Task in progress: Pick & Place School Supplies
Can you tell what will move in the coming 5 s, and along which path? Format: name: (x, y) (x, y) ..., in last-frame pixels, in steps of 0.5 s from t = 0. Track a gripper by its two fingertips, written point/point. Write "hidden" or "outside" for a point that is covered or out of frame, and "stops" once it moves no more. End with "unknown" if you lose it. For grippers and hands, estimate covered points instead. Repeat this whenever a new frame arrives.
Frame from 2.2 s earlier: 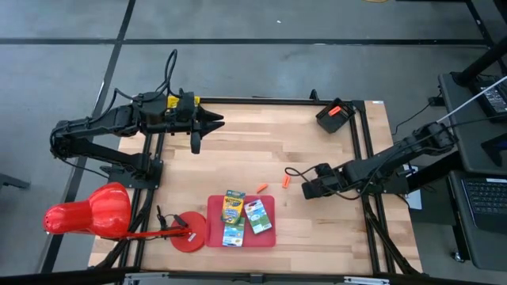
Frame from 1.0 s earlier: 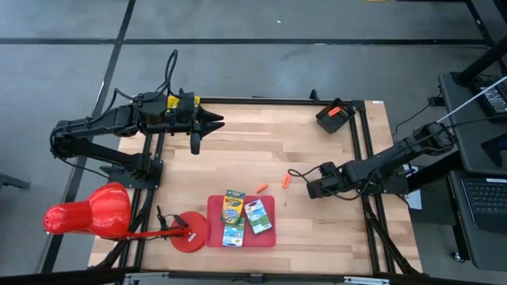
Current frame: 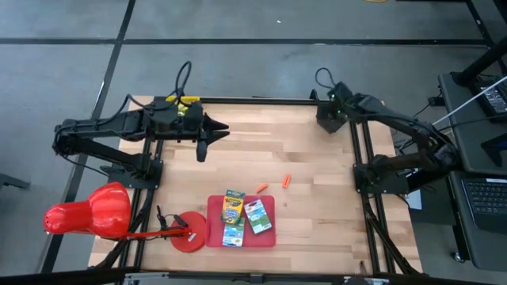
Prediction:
robot's right gripper: (332, 115)/(334, 115) (328, 118)/(336, 118) (300, 144)/(308, 143) (287, 178)/(293, 179) (282, 181)/(288, 183) (285, 182)/(291, 183) (282, 180)/(288, 182) (284, 184)/(290, 185) (287, 187)/(293, 188) (287, 180)/(292, 181) (287, 180)/(292, 180)

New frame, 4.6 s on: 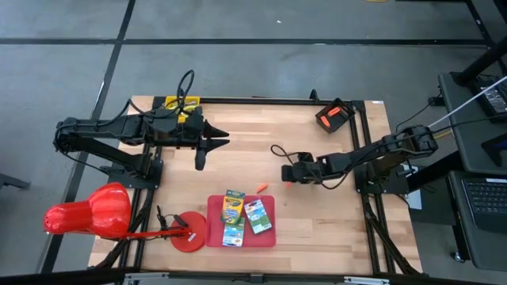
orange cap eraser: (288, 180) (288, 180) (285, 179) (282, 177) (279, 176) stops
robot's right gripper: (287, 178)/(292, 179) (288, 181)/(293, 181) (281, 183)/(287, 182) (279, 180)/(280, 180) (282, 168)/(282, 168) (279, 172)/(281, 171) (282, 178)/(288, 171) (281, 183)/(285, 174) (282, 180)/(284, 176) (282, 177)/(283, 176) (280, 161)/(280, 161)

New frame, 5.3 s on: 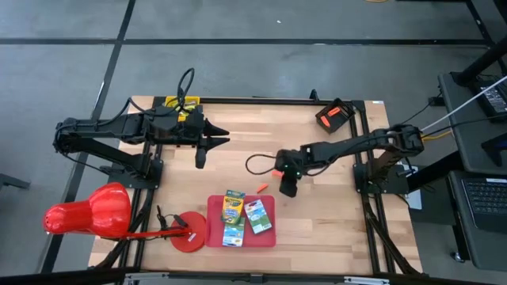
orange cap eraser: (278, 173) (278, 173) (277, 173) (277, 170) hidden hidden hidden (342, 116) stops
robot's right gripper: (282, 182)/(283, 177) (278, 178)/(281, 169) (279, 177)/(281, 170) (279, 175)/(281, 171) (284, 153)/(287, 149) (310, 119)/(314, 116) (335, 110)/(339, 108) (317, 123)/(325, 120) (286, 174)/(287, 165) (266, 189)/(265, 180) (261, 194)/(260, 186)

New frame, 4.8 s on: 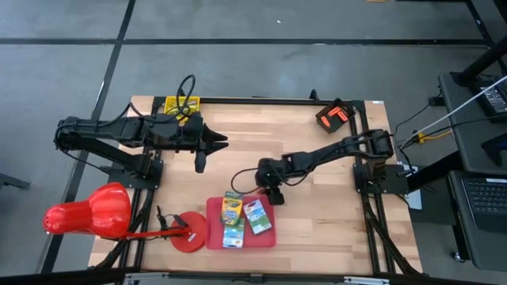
orange cap eraser: (262, 189) hidden (303, 123) (318, 118) (329, 114) (334, 112) hidden hidden hidden hidden (335, 124)
robot's left gripper: (228, 139)/(229, 144) (228, 139)/(229, 144) (220, 150)/(220, 154) (215, 145)/(215, 147) (212, 141)/(212, 143) (212, 142)/(212, 145) (211, 148)/(211, 150) (208, 152)/(208, 154) (201, 153)/(201, 155) stops
robot's right gripper: (262, 195)/(260, 186) (262, 173)/(262, 171) (285, 123)/(286, 122) (318, 118)/(319, 118) (331, 115)/(332, 115) (327, 115)/(334, 115) (319, 112)/(324, 110) (318, 111)/(323, 109) (316, 112)/(319, 110) (310, 117)/(311, 113) (305, 144)/(304, 137)

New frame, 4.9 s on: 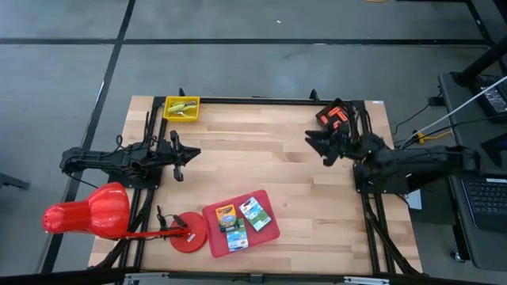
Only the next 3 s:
robot's right gripper: (305, 137)/(305, 131) (316, 158)/(313, 150) (326, 167)/(321, 158) (319, 164)/(319, 153) stops

